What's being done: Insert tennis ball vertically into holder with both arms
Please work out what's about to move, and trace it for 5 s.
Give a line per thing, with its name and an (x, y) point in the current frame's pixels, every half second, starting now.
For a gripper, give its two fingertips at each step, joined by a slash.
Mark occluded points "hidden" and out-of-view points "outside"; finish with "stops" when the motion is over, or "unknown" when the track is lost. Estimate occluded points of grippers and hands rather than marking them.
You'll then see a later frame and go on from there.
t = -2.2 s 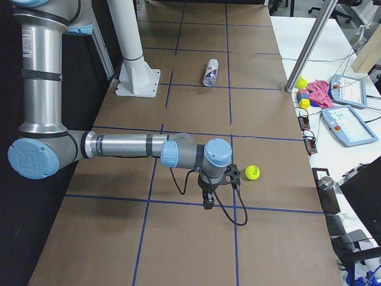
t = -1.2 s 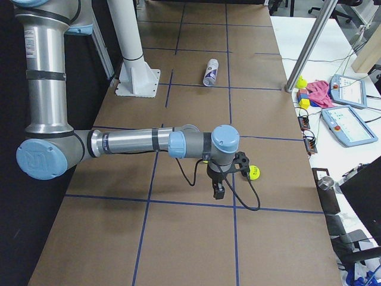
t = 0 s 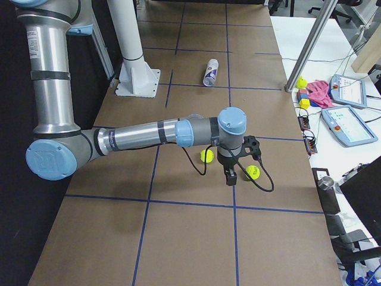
robot's left gripper: outside (241, 6)/(231, 11) (232, 25)/(220, 26) (225, 37)/(211, 37) (217, 52)/(203, 52) (214, 62)/(201, 62) (218, 68)/(205, 70) (218, 73)/(205, 75) (216, 77)/(203, 78) stops

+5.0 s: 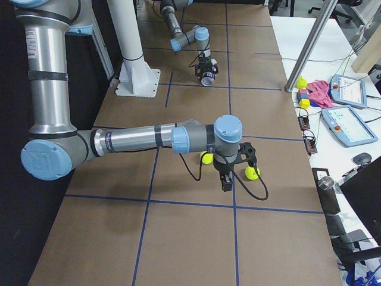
tennis ball can: (210, 73) (208, 72) (209, 70) (209, 67) (209, 65) (208, 62) (208, 61) (210, 65) (212, 70) stops
robot's left gripper: (215, 79)/(203, 81) (215, 81)/(203, 82) (218, 78)/(207, 80) (216, 69)/(206, 72) (213, 58)/(203, 61) (211, 47)/(199, 48) (217, 53)/(206, 54) (222, 61)/(212, 62) (220, 63)/(211, 65) (217, 64)/(207, 65) (217, 64)/(207, 65)

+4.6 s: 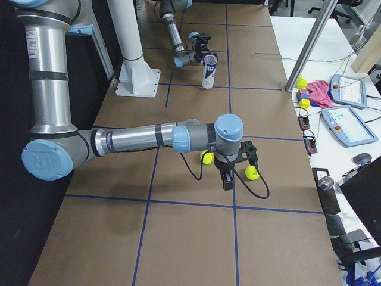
robot's right gripper: (220, 167)/(226, 187) (220, 167)/(226, 187) (220, 167)/(226, 187) (220, 167)/(225, 187) (220, 167)/(225, 187) (220, 163)/(226, 182) (214, 151)/(219, 169) (213, 137)/(219, 153) (213, 146)/(219, 161) (210, 146)/(216, 160) (207, 147)/(213, 160)

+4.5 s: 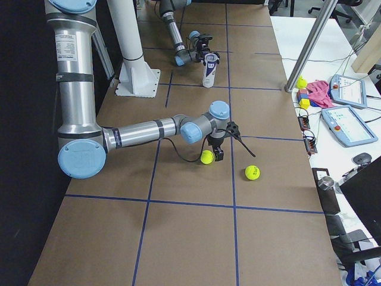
yellow tennis ball: (207, 157) (207, 157) (207, 157) (207, 157) (212, 146) (217, 118) (218, 80) (213, 60) (213, 52) (214, 48) (215, 44)
robot's right gripper: (210, 146)/(217, 160) (207, 147)/(214, 160) (204, 149)/(211, 162) (204, 151)/(210, 164) (208, 146)/(213, 156) (217, 118)/(221, 128) (216, 73)/(218, 82) (212, 55)/(213, 63) (212, 47)/(212, 55) (212, 43)/(212, 51) (215, 42)/(215, 49)

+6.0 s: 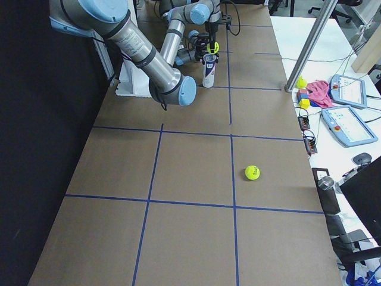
robot's right gripper: (213, 45)/(212, 53) (212, 43)/(212, 53) (212, 44)/(213, 54) (221, 59)/(224, 70) (236, 83)/(242, 95) (247, 110)/(257, 123) (249, 127)/(259, 140) (247, 131)/(257, 144) (247, 131)/(257, 144) (247, 131)/(257, 144) (246, 133)/(255, 147)

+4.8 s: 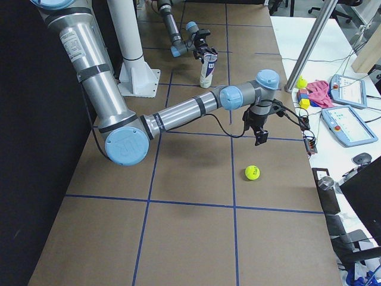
yellow tennis ball: (252, 173) (252, 173) (252, 173) (252, 173) (252, 173) (253, 171) (254, 162) (256, 153) (251, 131) (240, 93) (233, 70)
robot's right gripper: (247, 131)/(256, 145) (244, 140)/(254, 154) (247, 153)/(257, 167) (248, 157)/(258, 171) (246, 163)/(256, 176) (244, 166)/(255, 179) (244, 169)/(254, 181) (249, 163)/(256, 171) (249, 130)/(254, 139) (235, 88)/(238, 97) (225, 60)/(226, 68)

